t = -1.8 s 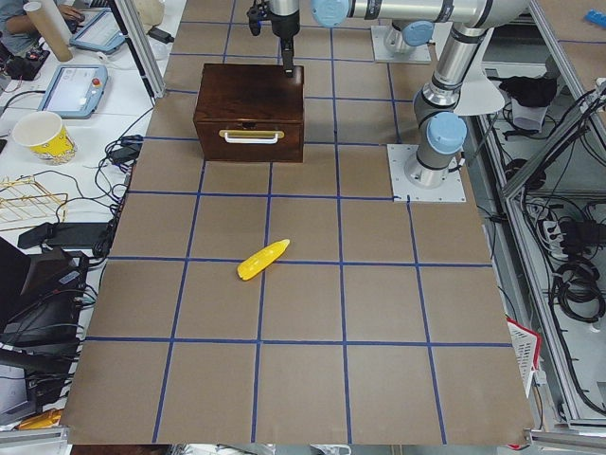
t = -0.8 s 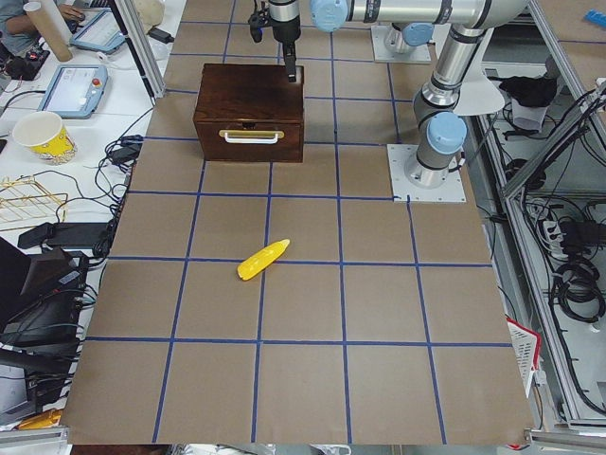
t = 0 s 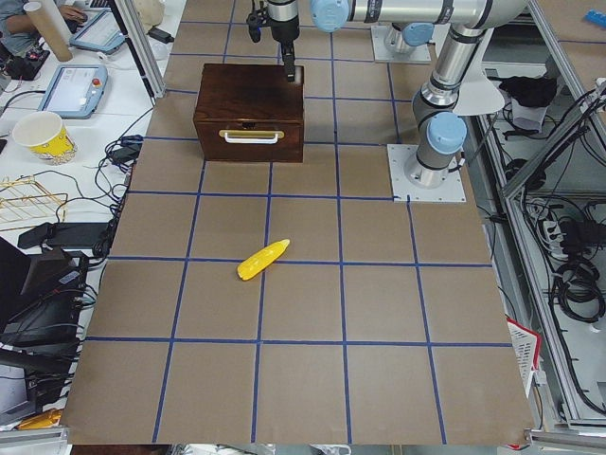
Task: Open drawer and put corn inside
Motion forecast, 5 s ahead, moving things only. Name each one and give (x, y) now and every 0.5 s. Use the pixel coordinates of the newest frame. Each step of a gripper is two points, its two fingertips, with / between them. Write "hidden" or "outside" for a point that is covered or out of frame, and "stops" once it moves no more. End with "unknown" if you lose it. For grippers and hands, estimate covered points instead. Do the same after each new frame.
robot's left gripper: (291, 82)/(289, 62) (293, 85)/(291, 65) (291, 86)/(290, 67) (290, 92)/(289, 73) (282, 119)/(279, 99) (265, 144)/(266, 120) (256, 154)/(259, 129) (252, 159)/(256, 134) stops

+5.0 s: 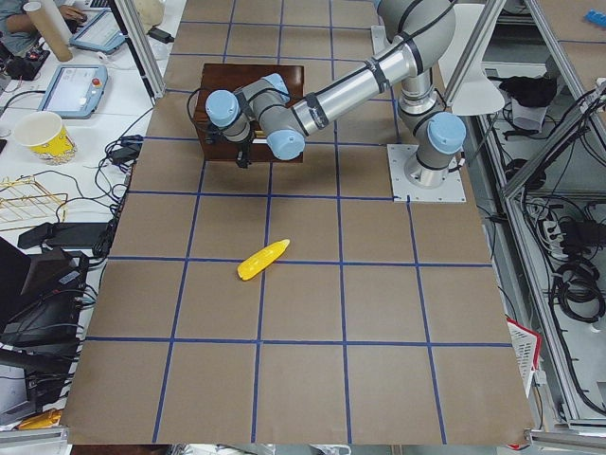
wooden drawer with white handle: (250, 121) (250, 121) (250, 124) (249, 127) (249, 133) (248, 138) (248, 144) (248, 147) stops
robot's left gripper: (249, 163)/(254, 137) (246, 165)/(251, 141) (243, 168)/(249, 143) (242, 171)/(248, 146) (240, 177)/(247, 152) (235, 180)/(244, 156) (235, 190)/(245, 165) (232, 196)/(243, 172) (232, 198)/(243, 173) (236, 206)/(242, 179) (255, 239)/(251, 212)

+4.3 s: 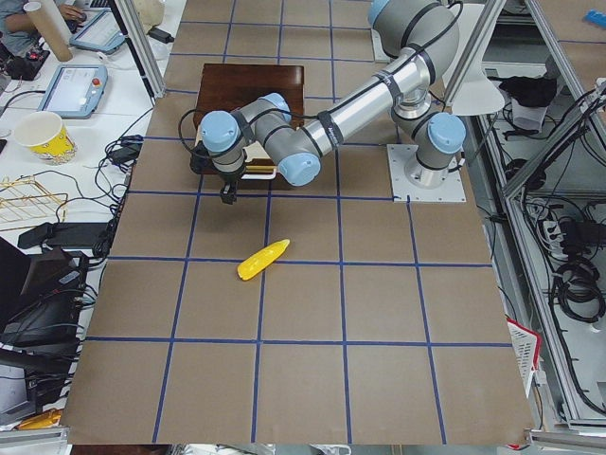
yellow corn cob: (262, 260) (262, 260) (262, 260) (262, 260) (262, 260) (262, 260) (257, 255) (250, 248) (235, 210) (227, 173) (229, 138)
robot's left gripper: (234, 199)/(242, 173) (246, 225)/(246, 198) (263, 250)/(254, 224) (266, 261)/(255, 237) (266, 267)/(255, 243) (264, 270)/(255, 249) (261, 264)/(257, 256) (249, 254)/(246, 247) (230, 216)/(229, 209) (220, 173)/(221, 167) (224, 137)/(225, 131)

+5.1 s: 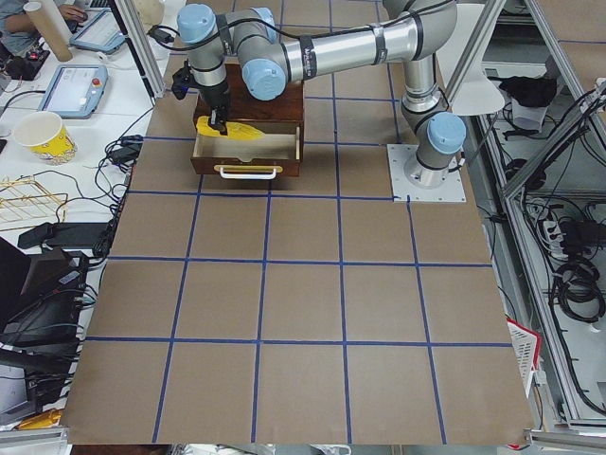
yellow corn cob: (229, 130) (239, 137) (245, 143) (247, 148) (247, 151) stops
robot's left gripper: (225, 134)/(227, 129) (237, 142)/(239, 136) (242, 149)/(243, 143) (243, 152)/(245, 146) (240, 157)/(245, 138) (238, 147)/(243, 124) (233, 118)/(240, 95) (246, 82)/(252, 63) (265, 70)/(270, 53) (279, 75)/(283, 57) (283, 84)/(285, 65)

